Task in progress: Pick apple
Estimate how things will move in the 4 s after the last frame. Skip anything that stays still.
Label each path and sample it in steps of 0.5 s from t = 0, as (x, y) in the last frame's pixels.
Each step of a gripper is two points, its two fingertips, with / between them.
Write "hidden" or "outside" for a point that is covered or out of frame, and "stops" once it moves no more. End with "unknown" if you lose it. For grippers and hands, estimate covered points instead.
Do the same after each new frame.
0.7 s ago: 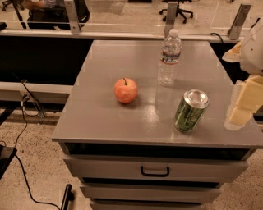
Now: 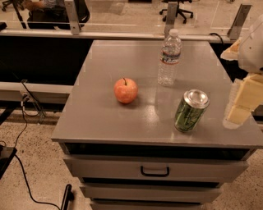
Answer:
red apple: (126, 91) (126, 91) (126, 91) (126, 91) (126, 91) (126, 91) (126, 91) (126, 89) (125, 82)
robot gripper: (231, 125)/(222, 57) (194, 115)/(180, 48) (157, 106)/(138, 39) (141, 106)/(129, 50) (125, 106)/(120, 60) (127, 107)/(125, 67) (127, 104)/(125, 76) (127, 99)/(124, 81) (127, 94)/(123, 75)

